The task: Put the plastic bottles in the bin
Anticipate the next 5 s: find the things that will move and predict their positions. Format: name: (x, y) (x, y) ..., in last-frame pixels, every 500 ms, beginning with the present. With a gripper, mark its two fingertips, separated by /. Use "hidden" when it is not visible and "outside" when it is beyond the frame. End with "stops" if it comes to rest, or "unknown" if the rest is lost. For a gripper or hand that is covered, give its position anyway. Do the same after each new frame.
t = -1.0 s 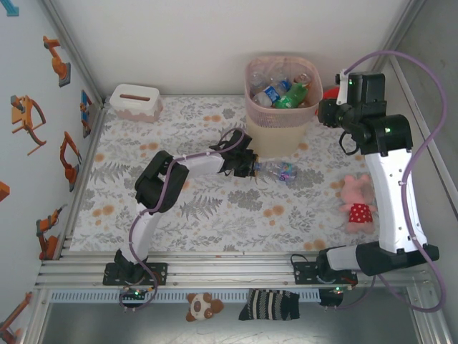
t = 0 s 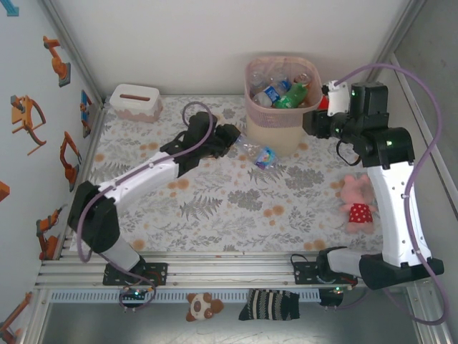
clear bottle with blue label: (255, 151) (254, 132) (253, 113) (255, 115) (256, 115) (274, 107) (291, 99) (305, 93) (301, 95) stops
robot's left gripper: (235, 138)/(239, 133) (223, 114)/(228, 113) (224, 88)/(229, 90) (233, 95)/(237, 98) (230, 95)/(238, 100) (200, 93)/(215, 101) (199, 98)/(215, 105) (197, 98)/(214, 106) (197, 98)/(214, 106) (198, 99)/(214, 106) (195, 103)/(213, 109)
robot's right gripper: (305, 117)/(317, 115) (279, 122)/(290, 117) (258, 123)/(268, 107) (235, 127)/(243, 108) (236, 123)/(242, 110) (279, 73)/(291, 68) (295, 73)/(308, 73) (303, 68)/(326, 69) (300, 73)/(313, 73) (296, 80)/(307, 80) (298, 86)/(310, 86)

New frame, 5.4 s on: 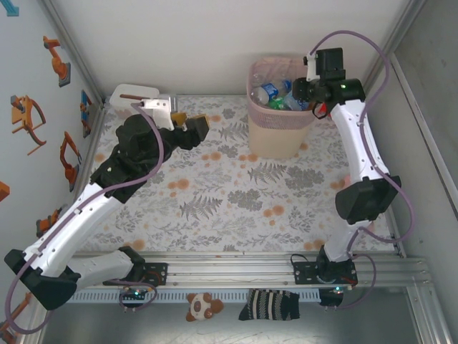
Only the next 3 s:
robot's left gripper: (186, 113)/(205, 117) (147, 138)/(175, 136) (125, 166)/(152, 163) (132, 165)/(157, 166) (127, 160)/(152, 160) stops
robot's right gripper: (297, 89)/(307, 89) (317, 96)/(331, 96) (311, 152)/(339, 155) (311, 162)/(336, 166) (311, 161)/(336, 165) (309, 159)/(333, 163) (308, 159)/(332, 162)

